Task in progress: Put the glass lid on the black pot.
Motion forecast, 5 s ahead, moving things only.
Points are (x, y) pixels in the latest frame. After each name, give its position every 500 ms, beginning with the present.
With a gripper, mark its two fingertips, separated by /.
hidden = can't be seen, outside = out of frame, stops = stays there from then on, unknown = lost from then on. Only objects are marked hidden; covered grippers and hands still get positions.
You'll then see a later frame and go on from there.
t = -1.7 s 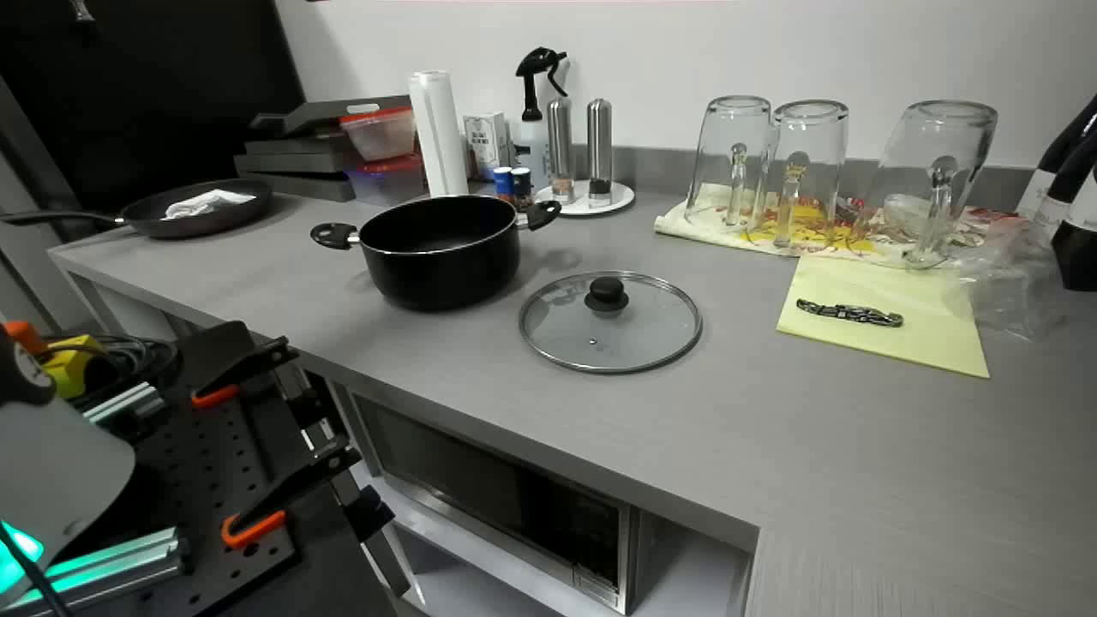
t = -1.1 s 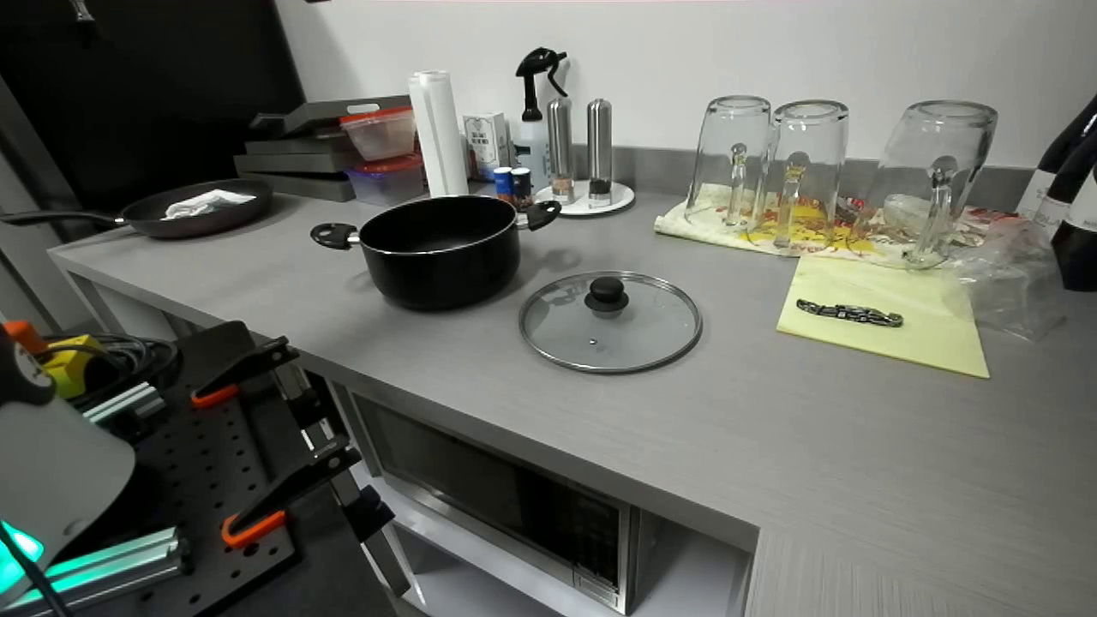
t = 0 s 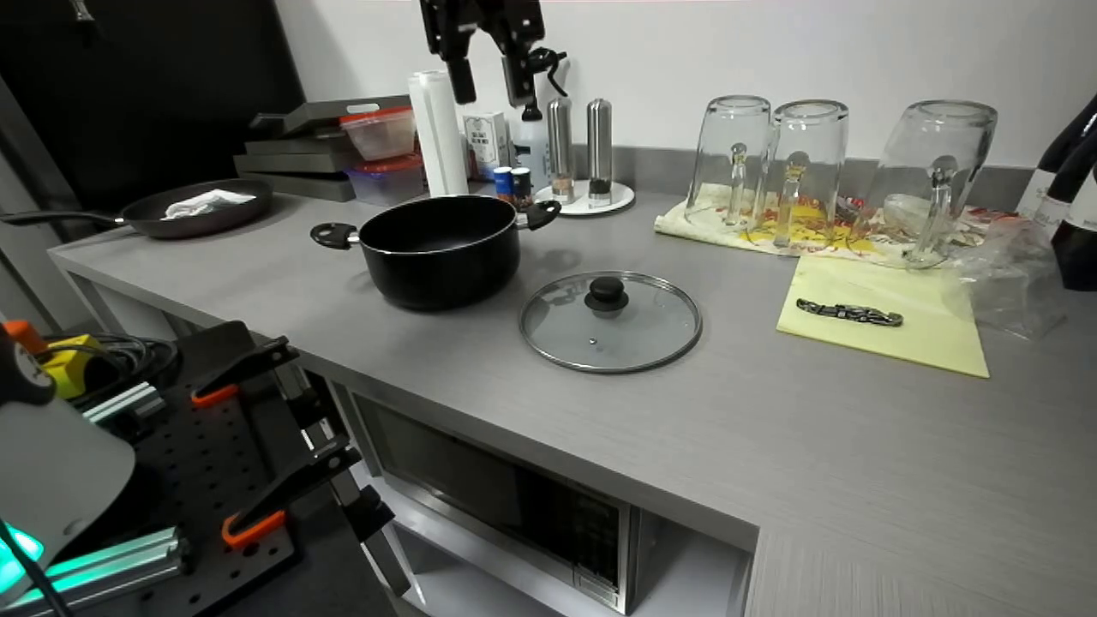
glass lid with black knob: (610, 320) (610, 320) (610, 320) (610, 320) (610, 320) (610, 320) (611, 321) (612, 322) (613, 322) (620, 308) (625, 267)
gripper: (524, 107)/(472, 106) (587, 179)/(537, 169) (616, 236)/(570, 219) (636, 269)/(592, 250) (645, 290)/(601, 269) (645, 297)/(601, 276) (643, 298)/(600, 276) (637, 301)/(600, 282) (628, 301)/(606, 290) (632, 292)/(610, 281) (645, 243)/(620, 234)

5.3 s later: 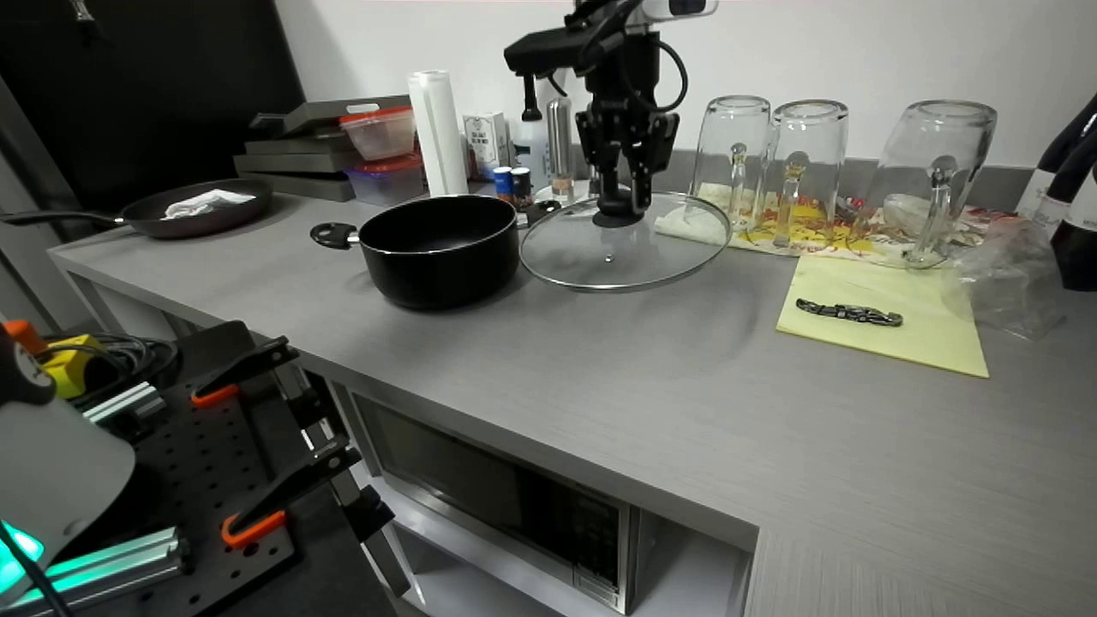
glass lid with black knob: (624, 240) (578, 219) (532, 198) (488, 182) (461, 187) (442, 195) (432, 201) (427, 208) (428, 212) (433, 215) (438, 216)
gripper: (640, 211)/(613, 205) (591, 164)/(563, 162) (540, 150)/(512, 150) (503, 151)/(477, 152) (476, 157)/(449, 159) (456, 167)/(430, 169) (447, 175)/(420, 176) (443, 182)/(416, 183) (442, 188)/(416, 189) (449, 190)/(423, 190) (456, 190)/(430, 191)

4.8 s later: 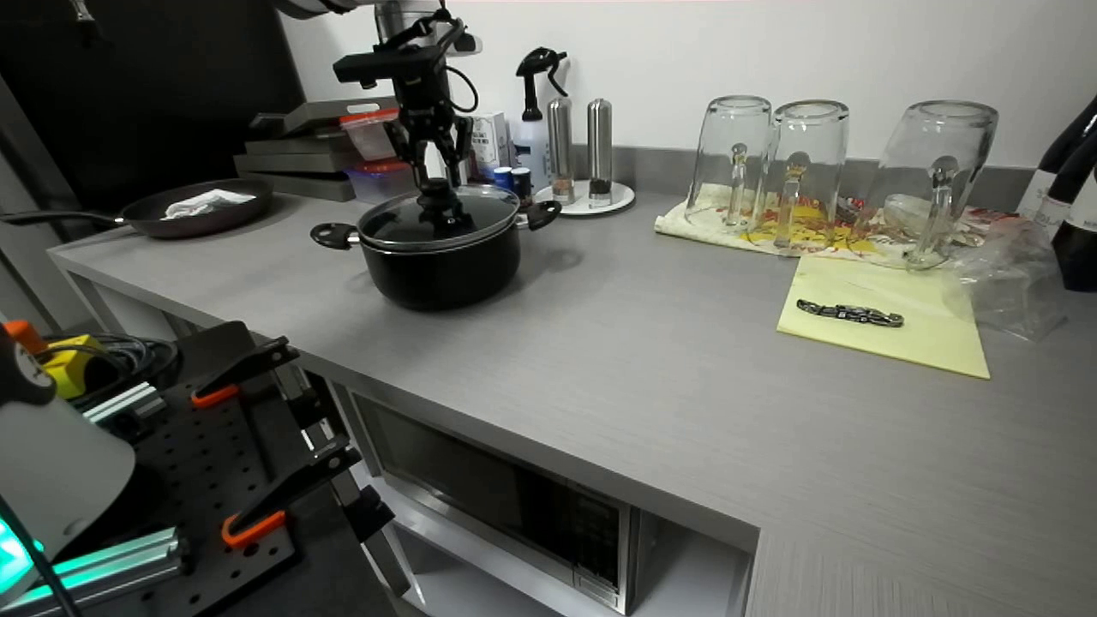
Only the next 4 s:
gripper: (454, 190)/(428, 191) (455, 190)/(430, 191) (449, 191)/(424, 192) (453, 196)/(427, 196) (453, 196)/(427, 196) (454, 196)/(428, 196) (461, 193)/(425, 193) (468, 173)/(419, 175) unknown

